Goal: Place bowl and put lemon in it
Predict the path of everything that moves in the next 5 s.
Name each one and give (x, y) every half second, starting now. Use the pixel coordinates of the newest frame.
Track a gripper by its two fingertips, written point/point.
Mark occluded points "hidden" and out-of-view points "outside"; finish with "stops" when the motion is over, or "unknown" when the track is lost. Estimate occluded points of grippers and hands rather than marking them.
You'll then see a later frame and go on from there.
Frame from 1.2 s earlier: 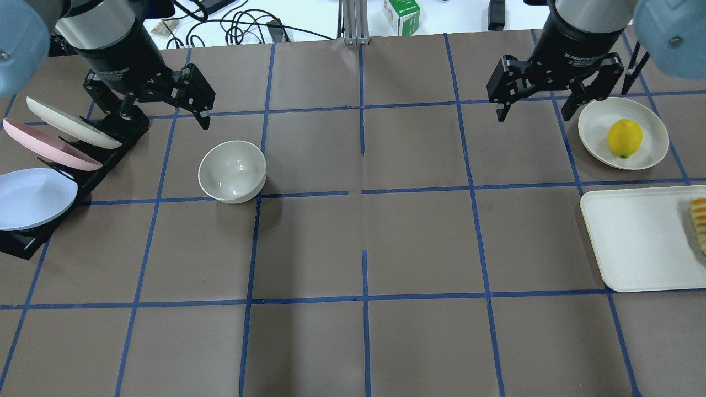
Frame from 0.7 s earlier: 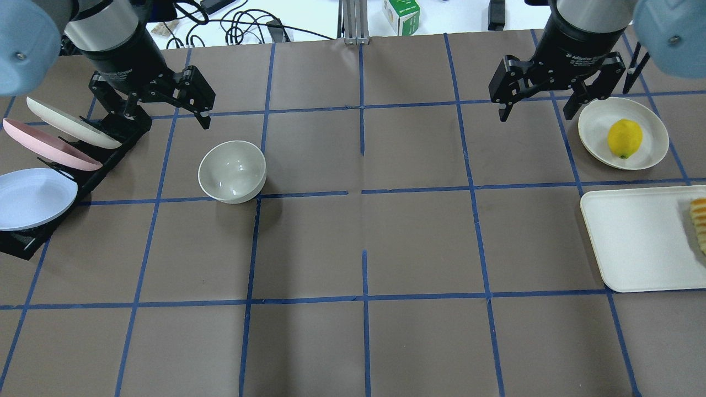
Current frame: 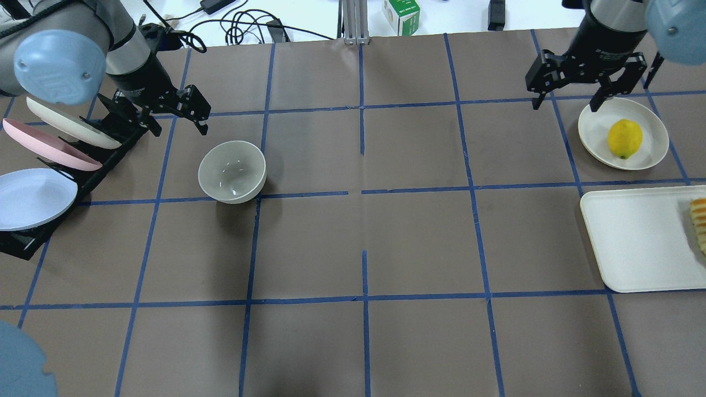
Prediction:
white bowl: (232, 172) (232, 172) (232, 172) (232, 172) (239, 166) (263, 160) (323, 163) (355, 174) (358, 180) stops
yellow lemon: (624, 138) (624, 138) (624, 138) (624, 138) (624, 138) (625, 138) (632, 134) (632, 122) (598, 110) (536, 108) (471, 118)
robot's left gripper: (162, 133)/(205, 132) (174, 165)/(212, 163) (192, 181)/(225, 176) (207, 182)/(219, 180) (212, 178)/(212, 178) (234, 168)/(234, 168) (307, 170)/(307, 170) (324, 183)/(324, 183) (330, 189)/(330, 189) (300, 171)/(325, 167) (217, 135)/(254, 133)
robot's right gripper: (536, 107)/(589, 109) (591, 105)/(639, 107) (602, 110)/(646, 112) (609, 124)/(650, 127) (605, 131)/(646, 135) (606, 135)/(642, 138) (618, 133)/(645, 135) (621, 118)/(651, 121) (581, 104)/(612, 107) (517, 104)/(548, 105) (449, 113)/(481, 115)

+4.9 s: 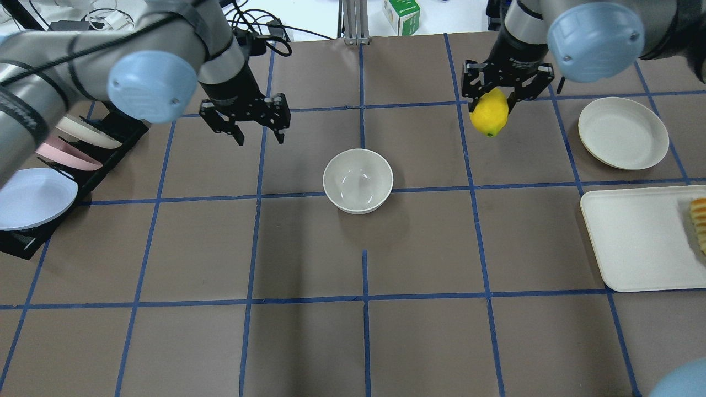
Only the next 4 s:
yellow lemon: (490, 112) (422, 131) (371, 149) (356, 164) (357, 171) (357, 178) (357, 183) stops
robot's left gripper: (245, 143)/(280, 140) (162, 131)/(205, 131) (168, 136)/(213, 135) stops
robot's right gripper: (471, 110)/(503, 112) (399, 125)/(429, 128) (353, 148)/(382, 150) (341, 162)/(369, 162) (344, 176)/(371, 176) (345, 182)/(371, 182) (342, 171)/(382, 171) (383, 136)/(427, 138) (460, 106)/(510, 110)

